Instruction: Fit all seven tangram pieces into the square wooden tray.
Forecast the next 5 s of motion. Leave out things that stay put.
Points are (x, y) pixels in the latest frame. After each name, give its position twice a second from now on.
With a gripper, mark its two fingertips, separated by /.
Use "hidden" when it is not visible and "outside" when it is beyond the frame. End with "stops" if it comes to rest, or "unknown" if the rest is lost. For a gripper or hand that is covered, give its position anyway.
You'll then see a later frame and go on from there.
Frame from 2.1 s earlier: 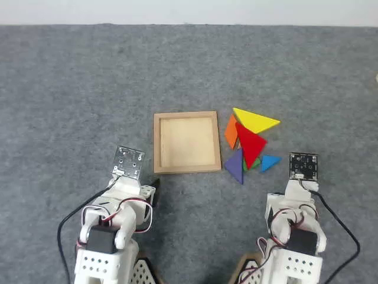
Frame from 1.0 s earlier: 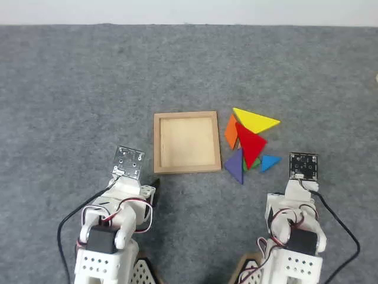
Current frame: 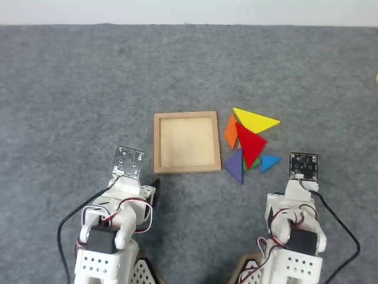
large red triangle: (250, 144) (250, 144) (250, 144) (250, 144) (250, 144) (250, 144) (249, 143) (245, 142) (242, 141) stops
left gripper: (158, 179)/(155, 180) (158, 179)/(155, 180) (159, 180)/(155, 181) (131, 183)/(127, 184) (86, 185)/(83, 188) (83, 186)/(80, 189) stops
right gripper: (275, 193)/(279, 193) (266, 194)/(271, 193) (257, 191)/(261, 189) (265, 185)/(269, 183) (271, 173)/(275, 171) (263, 151)/(269, 148) (246, 140)/(256, 135) (240, 141)/(253, 134) (234, 141)/(250, 133) (231, 140)/(248, 131) (232, 138)/(247, 129)

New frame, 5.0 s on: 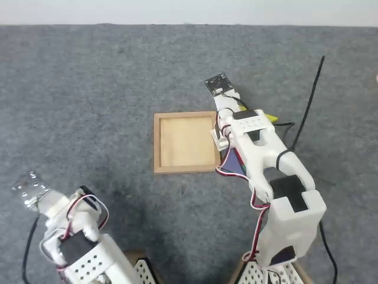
large red triangle: (240, 141) (240, 141) (243, 148) (246, 153) (247, 156) (247, 156) (245, 154) (243, 154) (240, 153) (227, 145) (212, 134)
green square: (250, 162) (250, 162) hidden (250, 162) hidden hidden hidden hidden (251, 170) stops
right gripper: (232, 138)/(247, 129) (233, 140)/(247, 130) (235, 140)/(247, 131) (242, 137)/(251, 131) (241, 146)/(255, 140) (237, 156)/(256, 149) (236, 159)/(255, 150) (235, 157)/(252, 149) (235, 157)/(247, 150) (222, 149)/(233, 141) (206, 139)/(217, 131)

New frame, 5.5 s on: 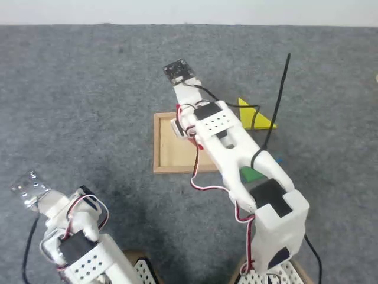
large red triangle: (197, 123) (202, 138) (205, 147) (204, 147) (202, 146) (201, 143) (199, 141) (204, 140) stops
right gripper: (190, 128)/(201, 121) (197, 129)/(209, 121) (202, 134)/(214, 126) (206, 146)/(216, 139) (208, 147)/(216, 141) (208, 141)/(216, 135) (209, 134)/(215, 129) (195, 138)/(201, 134) (196, 130)/(201, 126) (226, 120)/(235, 116) (245, 121)/(257, 115)

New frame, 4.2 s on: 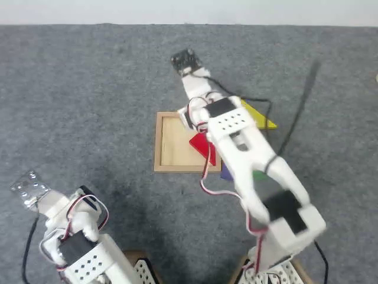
large yellow triangle: (252, 118) (252, 118) hidden hidden hidden hidden hidden (273, 115) (246, 117) (210, 117) (188, 122)
right gripper: (197, 121)/(203, 117) (245, 120)/(256, 115) (246, 123)/(258, 115) (247, 126)/(260, 116) (248, 129)/(262, 116) (251, 123)/(260, 113) (253, 117)/(259, 111) (266, 112)/(271, 109) (242, 110)/(248, 109) (208, 108)/(214, 110) (188, 117)/(193, 120)

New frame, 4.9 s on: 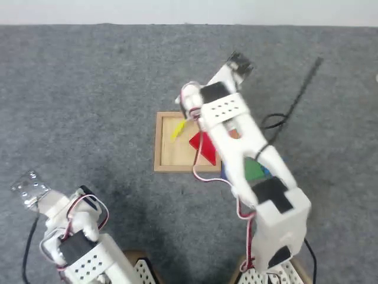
left gripper: (83, 186)/(80, 189) (83, 186)/(80, 189) (83, 186)/(80, 189) (83, 186)/(80, 189) (92, 184)/(88, 186) (119, 178)/(115, 179) (139, 167)/(135, 168) (136, 148)/(132, 146) (171, 149)/(173, 144) (174, 147)/(176, 143) (181, 150)/(184, 145)
right gripper: (188, 117)/(193, 120) (187, 117)/(194, 120) (185, 118)/(195, 120) (184, 118)/(196, 120) (213, 134)/(223, 134) (254, 148)/(262, 147) stops

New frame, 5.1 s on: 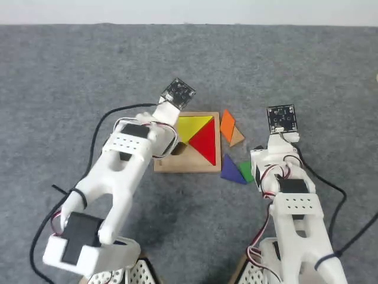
square wooden tray: (188, 141) (186, 141) (185, 140) (185, 140) (184, 138) (179, 133) (175, 131) stops
large red triangle: (206, 142) (205, 142) (204, 141) (204, 141) (203, 140) (197, 133) (193, 130) stops
large yellow triangle: (189, 127) (184, 127) (178, 126) (175, 125) (172, 123) (166, 119) (161, 117) (163, 117) (164, 118) (167, 120) (167, 120)
left gripper: (183, 150)/(186, 146) (175, 140)/(177, 135) (166, 129)/(169, 124) (176, 137)/(179, 133) (178, 131)/(181, 127) (176, 125)/(179, 121) (169, 132)/(172, 128) (171, 127)/(174, 123) (174, 124)/(176, 120) (175, 128)/(178, 123) (174, 128)/(177, 124)

